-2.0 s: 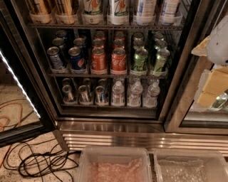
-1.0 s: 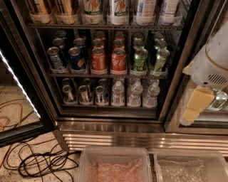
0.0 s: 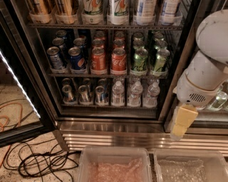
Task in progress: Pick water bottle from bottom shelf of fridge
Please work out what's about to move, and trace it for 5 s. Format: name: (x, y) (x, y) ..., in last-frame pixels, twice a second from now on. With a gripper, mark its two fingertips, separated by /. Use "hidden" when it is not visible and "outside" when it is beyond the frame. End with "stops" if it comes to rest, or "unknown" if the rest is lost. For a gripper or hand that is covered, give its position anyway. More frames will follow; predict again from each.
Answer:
robot gripper with yellow fingers: (176, 138)/(174, 130) (166, 150)/(166, 142) (153, 158)/(155, 150) (150, 156)/(152, 148) (142, 148)/(146, 141) (139, 141)/(143, 135) (136, 138)/(141, 132) (131, 129)/(137, 123) (125, 126)/(132, 121) (124, 125)/(131, 120) (119, 123)/(128, 117)

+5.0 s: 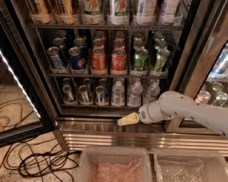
robot gripper with yellow fingers: (119, 123)/(128, 117) (119, 118)/(130, 114) (120, 113)/(132, 110) (121, 109)/(135, 107) (123, 105)/(138, 103) (125, 102)/(141, 101) (128, 100)/(144, 100) (128, 100)/(144, 99) (127, 99)/(144, 98) (126, 96)/(143, 95) (126, 92)/(142, 92)

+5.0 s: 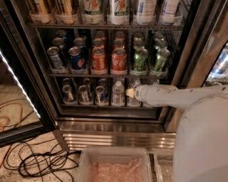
robot gripper with yellow fingers: (126, 92)/(142, 92) (125, 91)/(142, 91) (128, 91)/(141, 92) (129, 92)/(141, 92) (130, 92)/(141, 93) (130, 93)/(142, 93) (130, 93)/(142, 94) (130, 94)/(142, 95) stops

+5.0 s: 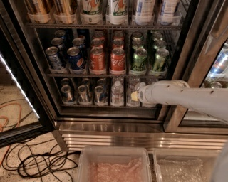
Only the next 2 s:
clear plastic water bottle: (138, 95) (138, 96) (136, 105) (133, 119) (130, 133)
robot gripper with yellow fingers: (131, 95)/(143, 97) (132, 95)/(143, 97) (130, 104)/(142, 106) (127, 116)/(139, 119) (124, 128)/(136, 131)

